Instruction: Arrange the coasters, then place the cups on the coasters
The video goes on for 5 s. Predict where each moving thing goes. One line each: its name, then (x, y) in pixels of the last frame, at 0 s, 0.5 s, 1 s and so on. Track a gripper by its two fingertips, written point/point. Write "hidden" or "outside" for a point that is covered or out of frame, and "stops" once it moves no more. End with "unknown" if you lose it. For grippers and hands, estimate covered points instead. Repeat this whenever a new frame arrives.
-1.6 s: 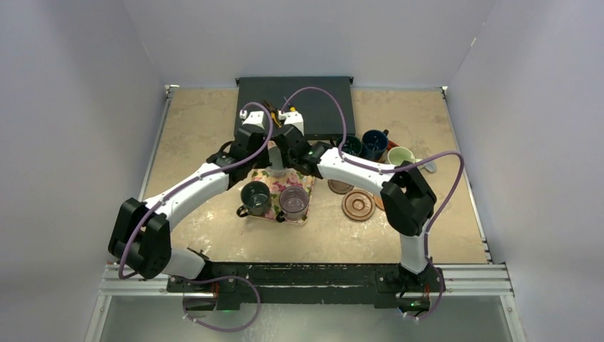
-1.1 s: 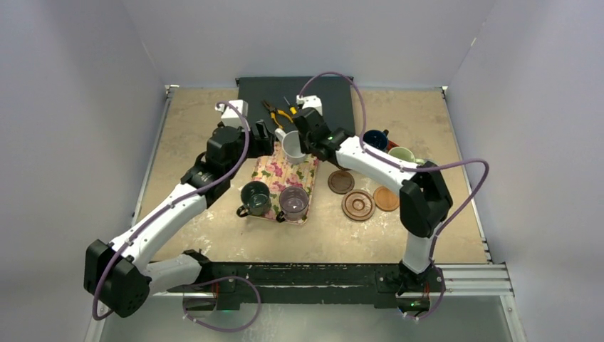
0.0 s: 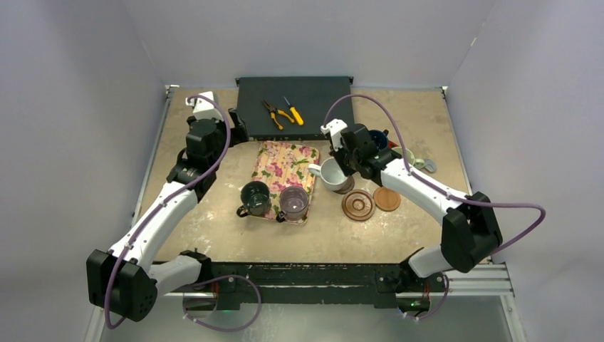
robot's left gripper: (218, 126)/(242, 121) (218, 126)/(242, 122) (218, 126)/(242, 122) (218, 126)/(243, 122) (219, 126)/(243, 122) (220, 127)/(244, 123) (221, 127)/(245, 123) (221, 127)/(245, 123) (232, 134)/(255, 133) (238, 147)/(260, 147) (239, 146)/(261, 147)
robot's right gripper: (341, 161)/(342, 161) (348, 159)/(348, 159) (347, 164)/(348, 164) (348, 164)/(349, 164) (349, 164)/(350, 163) (348, 163)/(348, 163) (347, 164)/(350, 162) (345, 161)/(356, 154) (340, 136)/(354, 129) (298, 188)/(310, 186) (296, 205)/(309, 205)

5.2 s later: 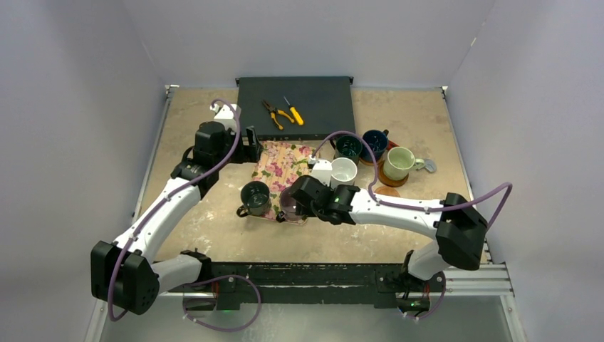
purple mug: (293, 202) (293, 204) (298, 204) (303, 203) (331, 202) (353, 198) (361, 195) stops
robot's right gripper: (297, 204)/(310, 204) (302, 203)/(309, 203) (308, 199)/(308, 199) (316, 196)/(316, 196) (349, 202)/(349, 202) (369, 196)/(369, 196) (378, 193)/(378, 193) (377, 193)/(377, 193) (376, 197)/(376, 197) (374, 196)/(375, 197) (368, 192)/(380, 198)

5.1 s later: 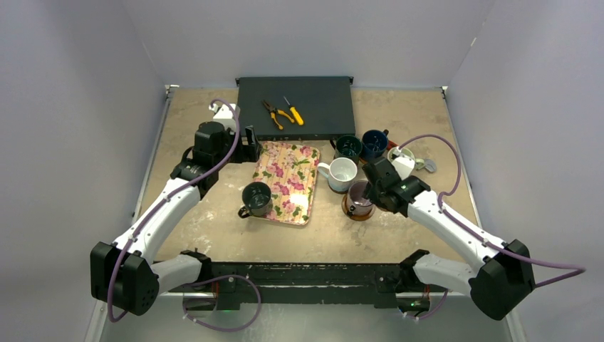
dark grey-green mug: (257, 199) (257, 199) (257, 199) (257, 199) (262, 197) (266, 194) (269, 192) (273, 187) (280, 184) (284, 184) (289, 179)
robot's left gripper: (238, 146)/(260, 146) (241, 162)/(261, 163) (239, 182)/(259, 182) (243, 191)/(255, 191) (257, 191)/(257, 191) (252, 187)/(262, 186) (256, 182)/(263, 184) (261, 181)/(261, 181) (267, 183)/(267, 183) (270, 183)/(270, 183) (262, 180)/(277, 176)
robot's right gripper: (368, 191)/(381, 199) (369, 175)/(388, 184) (365, 159)/(386, 164) (361, 162)/(382, 165) (361, 161)/(381, 164) (357, 162)/(377, 165) (357, 161)/(377, 165) (348, 161)/(368, 163) (301, 167)/(318, 164) (293, 175)/(302, 173) (296, 175)/(296, 175)

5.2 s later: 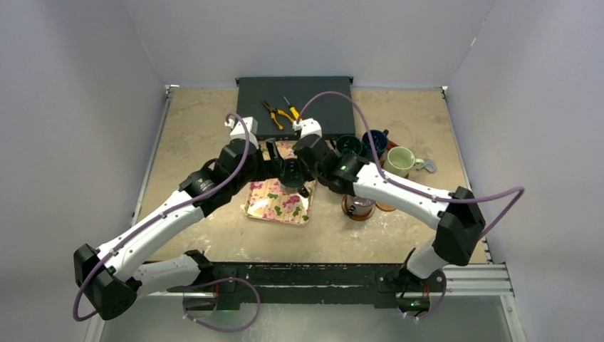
dark grey-green mug: (293, 175) (333, 150) (342, 157) (342, 163) (343, 162) (369, 169) (391, 182) (396, 187) (395, 190) stops
robot's left gripper: (259, 164)/(283, 161) (290, 153)/(310, 157) (321, 146)/(338, 150) (332, 152)/(333, 153) (330, 151)/(330, 152) (364, 156)/(364, 156) (382, 168)/(382, 168) (388, 174)/(388, 174) (388, 178)/(389, 179) stops
robot's right gripper: (304, 164)/(304, 164) (350, 138)/(350, 138) (354, 144)/(354, 144) (353, 149)/(353, 149) (349, 140)/(379, 134) (406, 110)/(435, 121) (439, 96)/(467, 113) (444, 97)/(472, 114) (441, 98)/(469, 114) stops

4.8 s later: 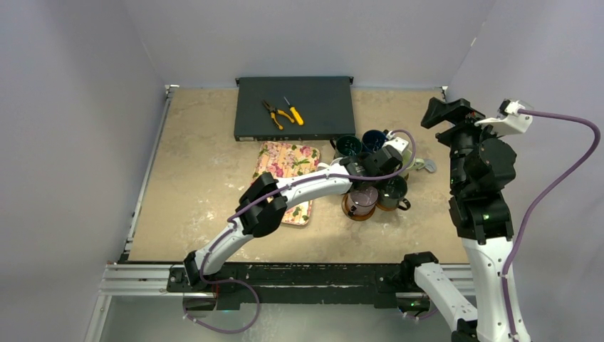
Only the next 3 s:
robot's left gripper: (385, 179)/(385, 179) (385, 179)/(385, 179) (388, 173)/(392, 176) (382, 157)/(399, 166) (285, 129)/(306, 132) (205, 123)/(232, 118) (188, 127)/(218, 120)
robot's right gripper: (439, 98)/(467, 114) (439, 98)/(467, 114) (439, 99)/(468, 115) (430, 99)/(459, 111) (406, 100)/(436, 107) (419, 111)/(453, 117) (419, 116)/(453, 119)

